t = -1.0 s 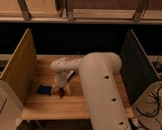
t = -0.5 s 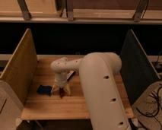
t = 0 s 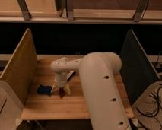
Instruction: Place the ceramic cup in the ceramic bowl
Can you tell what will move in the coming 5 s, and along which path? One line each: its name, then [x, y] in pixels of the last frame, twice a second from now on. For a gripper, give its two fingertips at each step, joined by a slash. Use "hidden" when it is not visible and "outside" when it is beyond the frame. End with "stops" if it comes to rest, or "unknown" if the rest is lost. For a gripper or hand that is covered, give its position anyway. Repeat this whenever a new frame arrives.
robot's right gripper: [53, 94]/[69, 95] [53, 94]/[69, 95] [53, 94]/[69, 95] [49, 90]/[65, 89] [46, 83]/[62, 82] [46, 71]/[63, 70] [56, 65]/[73, 66] [56, 66]/[72, 67] [60, 67]/[75, 70] [59, 68]/[74, 71] [60, 72]/[72, 75]

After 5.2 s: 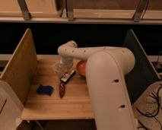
translucent white cup: [61, 70] [61, 68] [67, 65] [80, 61] [87, 60] [87, 61] [87, 61] [87, 62] [87, 64] stops
robot's right gripper: [61, 72]/[70, 75] [65, 71]/[66, 72] [69, 62]/[69, 62] [84, 57]/[84, 58] [91, 61]/[92, 62] [91, 61]/[91, 62] [91, 61]/[92, 62] [89, 64]/[90, 65] [90, 65]/[91, 66] [87, 63]/[94, 68] [84, 61]/[97, 69]

